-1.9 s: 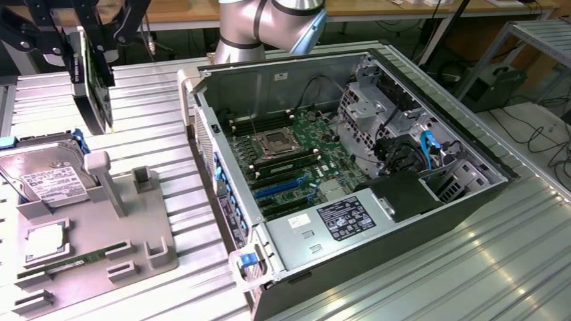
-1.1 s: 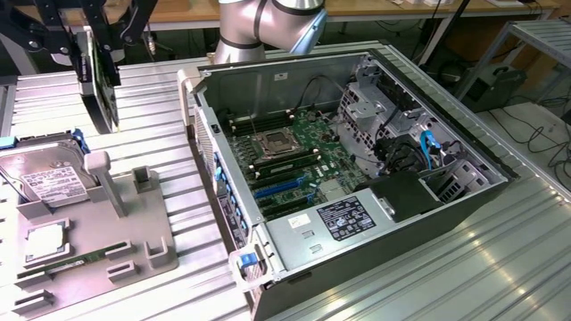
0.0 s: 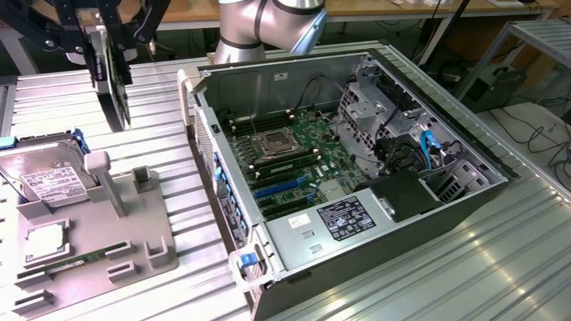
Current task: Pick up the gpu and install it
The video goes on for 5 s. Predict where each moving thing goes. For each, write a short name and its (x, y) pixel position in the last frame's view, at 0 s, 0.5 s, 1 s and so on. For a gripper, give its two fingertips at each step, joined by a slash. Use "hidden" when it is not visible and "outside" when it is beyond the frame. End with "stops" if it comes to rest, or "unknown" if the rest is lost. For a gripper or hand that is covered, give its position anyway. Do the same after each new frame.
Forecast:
black graphics card: (111, 82) (118, 81) (124, 80) (129, 79) (135, 78) (138, 77) (143, 76) (147, 76) (151, 75) (155, 75) (160, 74)
gripper: (126, 81)/(105, 83) (131, 81)/(111, 83) (136, 80)/(116, 83) (141, 81)/(122, 83) (147, 80)/(127, 83) (150, 80)/(131, 82) (153, 80)/(134, 82) (157, 80)/(139, 82) (161, 80)/(142, 82) (165, 79)/(146, 82) (169, 79)/(151, 81)

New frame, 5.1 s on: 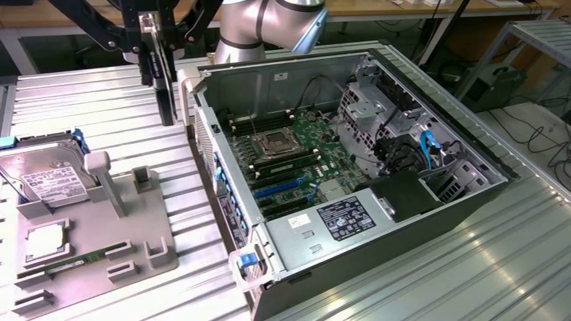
black graphics card: (161, 74) (166, 74) (170, 74) (175, 74) (180, 74) (185, 74) (190, 74) (195, 74) (199, 74) (204, 74) (209, 74)
gripper: (170, 79)/(151, 81) (174, 79)/(156, 81) (178, 79)/(160, 81) (181, 78)/(164, 80) (186, 78)/(169, 80) (191, 78)/(173, 80) (195, 77)/(178, 79) (199, 77)/(183, 79) (203, 77)/(186, 79) (207, 76)/(191, 78) (211, 76)/(195, 78)

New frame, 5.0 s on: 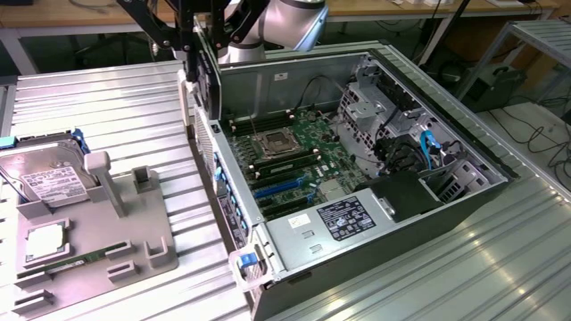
black graphics card: (209, 74) (213, 74) (217, 74) (221, 74) (227, 74) (232, 74) (237, 74) (242, 74) (247, 74) (254, 74) (260, 73)
gripper: (211, 76)/(195, 78) (215, 76)/(199, 78) (220, 76)/(204, 78) (224, 76)/(208, 77) (228, 75)/(212, 77) (232, 75)/(217, 77) (236, 75)/(221, 77) (240, 75)/(225, 77) (245, 74)/(230, 76) (250, 74)/(235, 76) (256, 74)/(242, 76)

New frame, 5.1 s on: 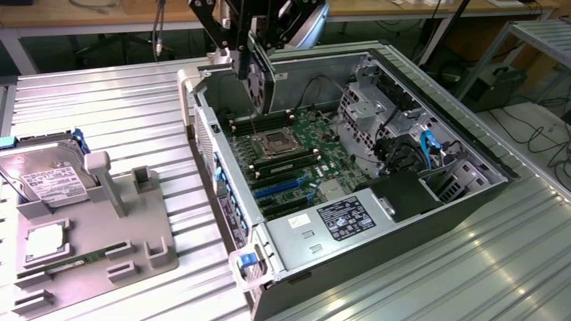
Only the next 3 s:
black graphics card: (260, 73) (266, 73) (271, 73) (276, 73) (281, 73) (286, 73) (291, 72)
gripper: (257, 74)/(243, 76) (261, 74)/(247, 76) (265, 74)/(252, 75) (270, 74)/(257, 75) (275, 73)/(261, 75) (279, 73)/(266, 75) (284, 73)/(271, 75)

